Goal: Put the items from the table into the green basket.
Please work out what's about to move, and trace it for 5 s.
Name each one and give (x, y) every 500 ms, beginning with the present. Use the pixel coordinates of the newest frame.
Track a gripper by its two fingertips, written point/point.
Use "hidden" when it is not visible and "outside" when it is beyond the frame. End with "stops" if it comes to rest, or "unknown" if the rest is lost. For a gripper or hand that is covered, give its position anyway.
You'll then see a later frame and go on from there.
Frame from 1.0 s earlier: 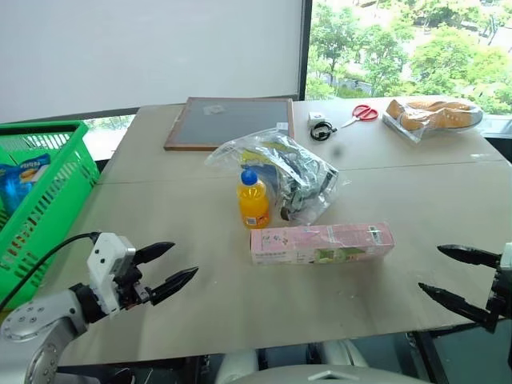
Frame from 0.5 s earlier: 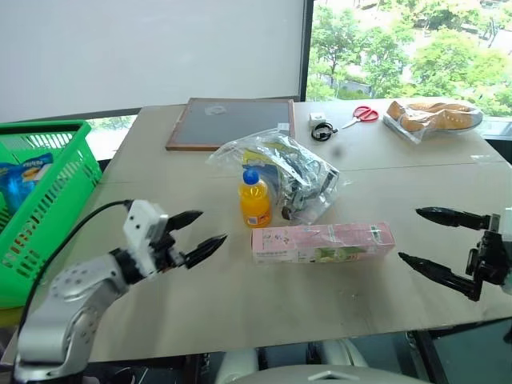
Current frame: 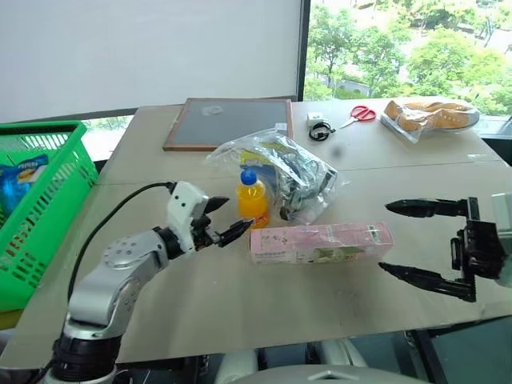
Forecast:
orange juice bottle with blue cap: (253, 200) (253, 200) (253, 200) (250, 199) (192, 196) (118, 152) (29, 98) (29, 133) (44, 181) (12, 210) (4, 218)
long pink box: (321, 244) (321, 244) (321, 244) (318, 243) (327, 246) (354, 251) (352, 251) (341, 247) (326, 244) (308, 242) (302, 241)
left gripper: (230, 198)/(254, 220) (237, 194)/(262, 214) (244, 190)/(269, 208) (242, 188)/(269, 202) (186, 186)/(214, 195) (110, 146)/(145, 150) (18, 91)/(45, 86) (100, 130)/(125, 140) (253, 187)/(266, 216) (298, 214)/(305, 247) (294, 227)/(303, 261)
right gripper: (385, 206)/(378, 263) (384, 198)/(375, 254) (384, 189)/(372, 246) (377, 191)/(365, 247) (333, 167)/(322, 215) (306, 140)/(290, 182) (288, 123)/(265, 162) (314, 144)/(292, 185) (370, 181)/(350, 220) (390, 204)/(367, 242) (397, 213)/(374, 252)

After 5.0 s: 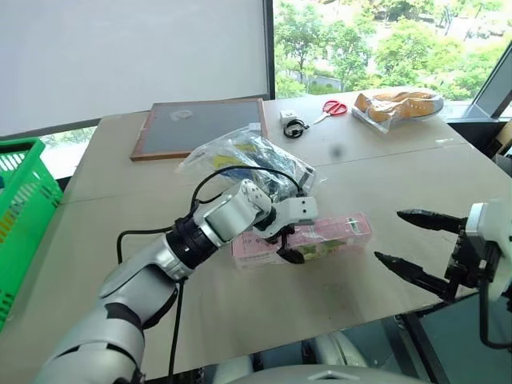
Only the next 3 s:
orange juice bottle with blue cap: (4, 218) (2, 223) (32, 199) (63, 175) (77, 162) (51, 170) (67, 167)
long pink box: (302, 241) (298, 237) (188, 179) (78, 121) (8, 106) (13, 163) (14, 181)
left gripper: (294, 227)/(303, 261) (293, 223)/(302, 246) (180, 169)/(194, 182) (68, 116)/(87, 118) (1, 102)/(22, 103) (8, 134)/(42, 142) (71, 115)/(112, 129)
right gripper: (397, 213)/(374, 252) (402, 229)/(383, 271) (321, 178)/(303, 221) (239, 127)/(223, 170) (192, 89)/(173, 131) (201, 81)/(180, 122) (228, 90)/(209, 129)

